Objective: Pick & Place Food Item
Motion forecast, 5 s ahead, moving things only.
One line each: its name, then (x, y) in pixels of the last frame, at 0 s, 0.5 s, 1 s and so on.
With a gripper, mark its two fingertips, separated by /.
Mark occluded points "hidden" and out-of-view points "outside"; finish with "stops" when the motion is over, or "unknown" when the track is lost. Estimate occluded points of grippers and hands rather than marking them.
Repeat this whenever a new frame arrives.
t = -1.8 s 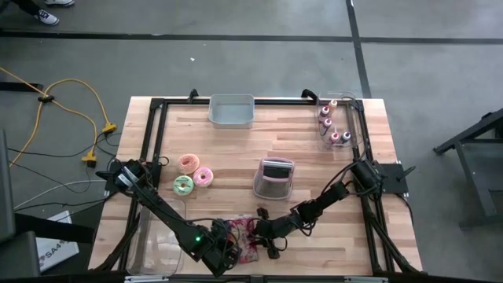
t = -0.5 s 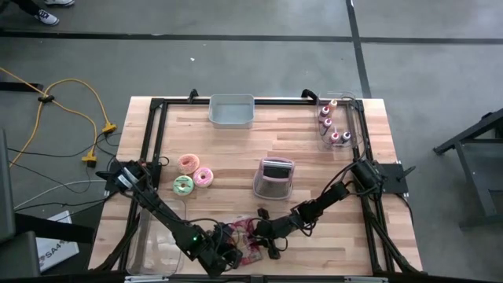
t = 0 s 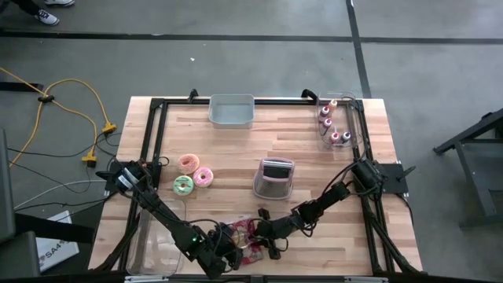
red and pink snack packet: (244, 242) (246, 243) (247, 244) (246, 241) (246, 241) (246, 241) (248, 238) (249, 238) (250, 238) (247, 236) (235, 227)
robot's left gripper: (244, 243)/(249, 247) (245, 243)/(250, 248) (247, 244)/(252, 248) (244, 241)/(248, 245) (246, 242)/(247, 243) (246, 243)/(247, 244) (246, 242)/(247, 243) (246, 242)/(247, 243) (245, 244)/(246, 244) (243, 239)/(244, 240) (230, 232)/(231, 233)
robot's right gripper: (251, 244)/(250, 238) (251, 244)/(250, 238) (251, 245)/(250, 239) (251, 245)/(249, 239) (251, 245)/(249, 239) (251, 247)/(249, 241) (253, 248)/(251, 242) (257, 248)/(255, 242) (263, 248)/(261, 242) (266, 248)/(264, 242) (270, 247)/(267, 241)

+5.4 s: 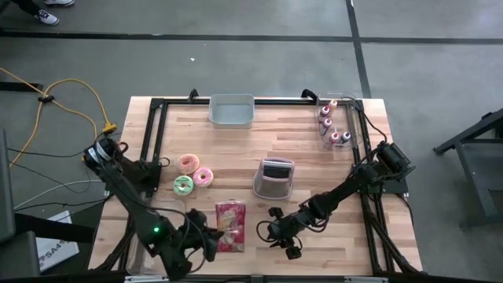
red and pink snack packet: (230, 226) (211, 230) (194, 227) (179, 225) (167, 223) (162, 222) (167, 226) (165, 230) (164, 233) stops
robot's left gripper: (224, 230)/(225, 231) (207, 237)/(208, 238) (185, 230)/(186, 231) (170, 228)/(171, 229) (160, 227)/(161, 228) (158, 225)/(159, 226) (163, 231)/(164, 232) (161, 234)/(162, 235) (164, 237)/(165, 238) stops

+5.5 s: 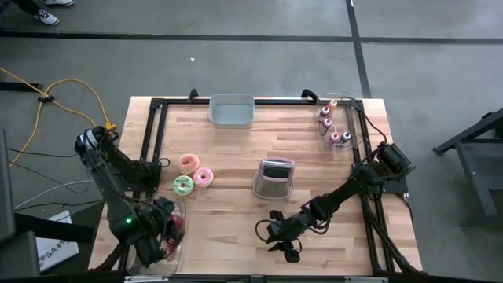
robot's left gripper: (171, 222)/(176, 226) (180, 213)/(185, 217) (190, 202)/(195, 206) (203, 199)/(208, 203) (213, 195)/(217, 200) (219, 190)/(222, 195) stops
robot's right gripper: (268, 251)/(266, 245) (274, 256)/(271, 250) (285, 253)/(281, 246) (299, 233)/(295, 226) (312, 201)/(309, 194) (321, 171)/(319, 165) (320, 168)/(319, 162) (321, 170)/(320, 164) (318, 172)/(317, 167) stops

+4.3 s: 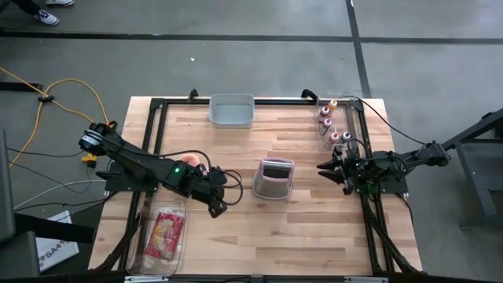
robot's left gripper: (221, 187)/(224, 192) (221, 187)/(224, 193) (222, 187)/(224, 193) (221, 187)/(224, 193) (221, 188)/(224, 194) (221, 188)/(224, 194) (221, 188)/(224, 194) (221, 188)/(224, 194) (221, 188)/(224, 194) (221, 189)/(224, 194) (214, 176)/(217, 182)
robot's right gripper: (318, 172)/(317, 167) (317, 169)/(316, 164) (317, 179)/(315, 174) (315, 173)/(314, 169) (313, 158)/(313, 154) stops

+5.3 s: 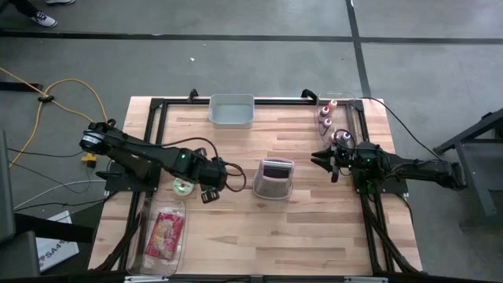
robot's left gripper: (214, 171)/(216, 177) (214, 181)/(213, 187) (219, 184)/(217, 190) (220, 183)/(218, 189) (216, 171)/(215, 176) (208, 161)/(207, 167) (203, 162)/(202, 168) (204, 164)/(203, 169) (207, 163)/(206, 168) (207, 164)/(206, 170) (208, 163)/(205, 172)

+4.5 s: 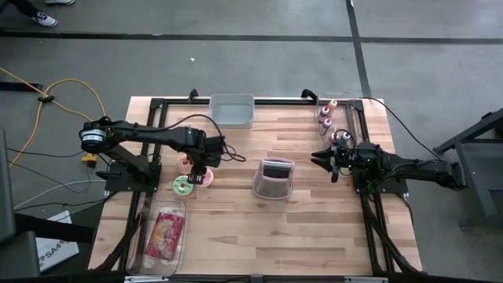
pink frosted donut: (203, 177) (203, 177) (203, 177) (204, 177) (204, 177) (204, 178) (209, 168) (212, 161) (215, 157) (218, 153) (234, 141)
robot's left gripper: (207, 164)/(206, 170) (208, 163)/(205, 172) (208, 164)/(206, 174) (209, 167)/(207, 176) (209, 168)/(207, 175) (209, 169)/(207, 174) (212, 159)/(211, 165) (214, 149)/(214, 155) (215, 146)/(216, 152) (217, 144)/(219, 149) (232, 131)/(234, 136)

